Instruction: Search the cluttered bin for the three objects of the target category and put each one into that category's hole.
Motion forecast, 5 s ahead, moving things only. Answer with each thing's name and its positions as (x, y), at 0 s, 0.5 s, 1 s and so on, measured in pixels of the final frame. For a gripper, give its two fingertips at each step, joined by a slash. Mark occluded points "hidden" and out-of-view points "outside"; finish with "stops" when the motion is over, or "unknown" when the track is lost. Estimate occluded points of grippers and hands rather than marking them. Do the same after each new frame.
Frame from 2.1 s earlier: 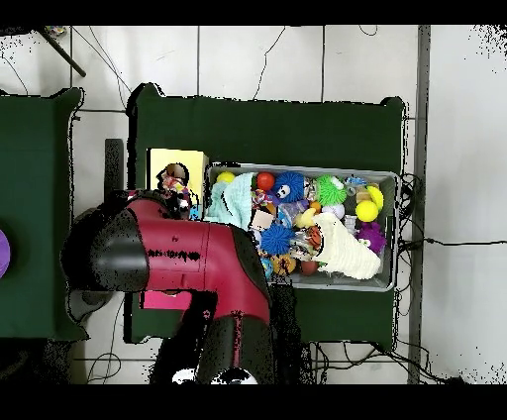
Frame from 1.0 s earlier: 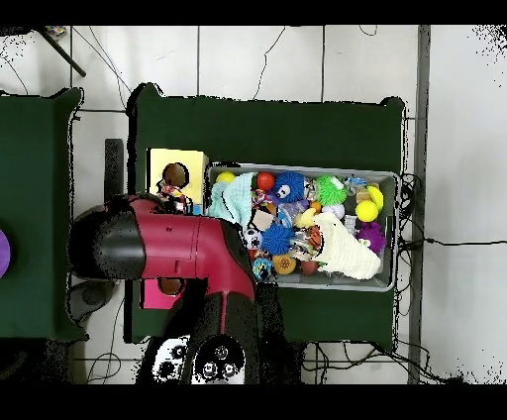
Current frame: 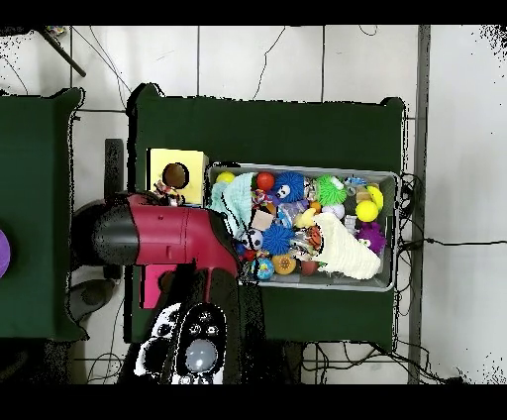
multicolored knotted rope toy: (167, 194) (169, 188) (171, 183) (172, 177) stops
gripper: (167, 197)/(167, 197) (167, 190)/(167, 190) (168, 182)/(168, 182) (168, 175)/(168, 175) (168, 174)/(168, 174) (169, 173)/(169, 173) (172, 170)/(172, 170) (164, 169)/(182, 170) (164, 169)/(182, 170) (165, 169)/(182, 170) (179, 168)/(179, 168)

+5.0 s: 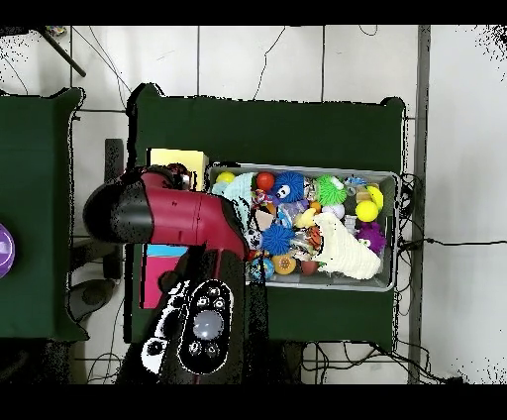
purple plastic bowl: (4, 250) (5, 234) (6, 225) hidden hidden hidden hidden hidden hidden hidden hidden
gripper: (179, 168)/(179, 168) (186, 166)/(186, 166) (186, 168)/(186, 168) (186, 175)/(186, 175) (186, 182)/(186, 182) (183, 181)/(183, 181) (181, 179)/(181, 179) (181, 178)/(181, 178) (186, 171)/(186, 171) (189, 165)/(189, 165) (182, 162)/(182, 162)

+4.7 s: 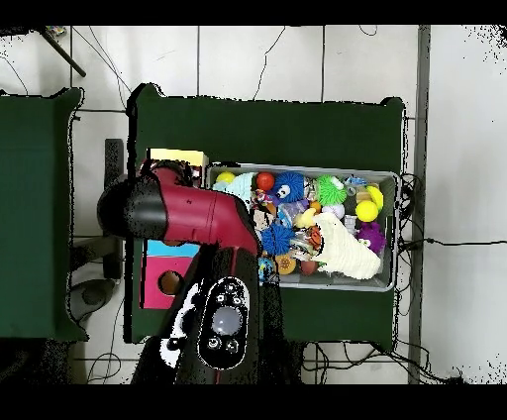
gripper: (186, 162)/(186, 162) (180, 165)/(180, 165) (184, 179)/(184, 179) (189, 188)/(189, 188) (188, 193)/(188, 193) (188, 198)/(188, 198) (185, 202)/(185, 202) (178, 204)/(178, 204) (174, 206)/(174, 206) (171, 204)/(171, 204) (170, 201)/(170, 201)

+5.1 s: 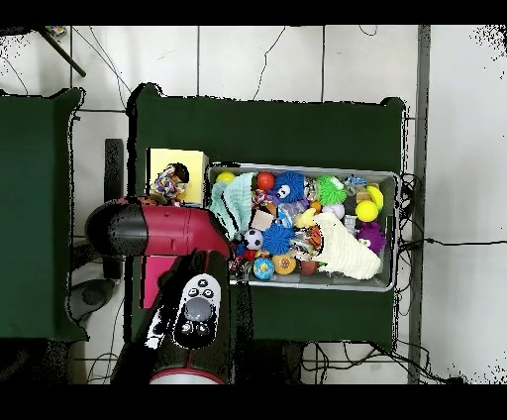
gripper: (170, 201)/(170, 201) (170, 201)/(170, 201) (171, 201)/(171, 201) (171, 201)/(171, 201) (171, 201)/(171, 201) (171, 200)/(171, 200) (174, 200)/(174, 200) (180, 222)/(180, 222) (177, 242)/(177, 242) (171, 247)/(171, 247) (167, 240)/(167, 240)

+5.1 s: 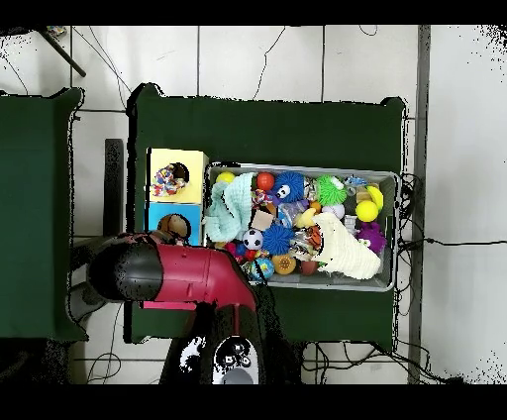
gripper: (166, 239)/(166, 239) (162, 236)/(162, 236) (158, 227)/(158, 227) (163, 216)/(163, 216) (170, 205)/(170, 205) (171, 197)/(171, 197) (167, 195)/(167, 195) (168, 194)/(168, 194) (173, 189)/(173, 189) (173, 185)/(173, 185) (171, 184)/(171, 184)

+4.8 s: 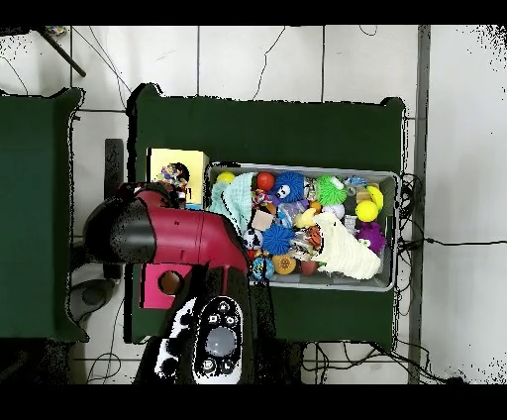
gripper: (172, 185)/(172, 185) (171, 185)/(171, 185) (165, 183)/(165, 183) (167, 179)/(167, 179) (167, 166)/(167, 166) (168, 158)/(168, 158) (171, 158)/(171, 158) (178, 161)/(178, 161) stops

